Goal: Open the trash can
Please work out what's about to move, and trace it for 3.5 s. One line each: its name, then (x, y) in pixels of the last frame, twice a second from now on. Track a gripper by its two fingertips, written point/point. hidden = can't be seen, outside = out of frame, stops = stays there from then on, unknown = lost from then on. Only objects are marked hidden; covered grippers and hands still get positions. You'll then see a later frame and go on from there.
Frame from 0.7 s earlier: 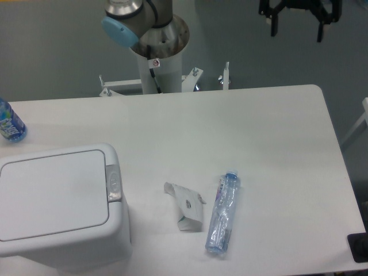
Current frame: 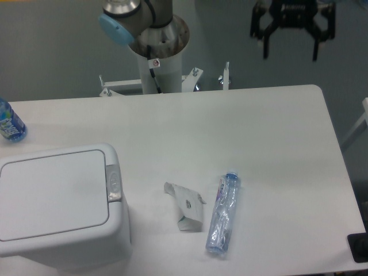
white trash can lid: (53, 194) (53, 194) (53, 194) (53, 194) (53, 194) (44, 192) (27, 187) (9, 182)
gripper: (315, 52)/(269, 50) (263, 117)/(220, 117) (215, 152)/(173, 150) (191, 181)/(147, 180) (177, 186)/(133, 185) (169, 189)/(125, 187) (164, 189)/(120, 187) (164, 191)/(121, 188)

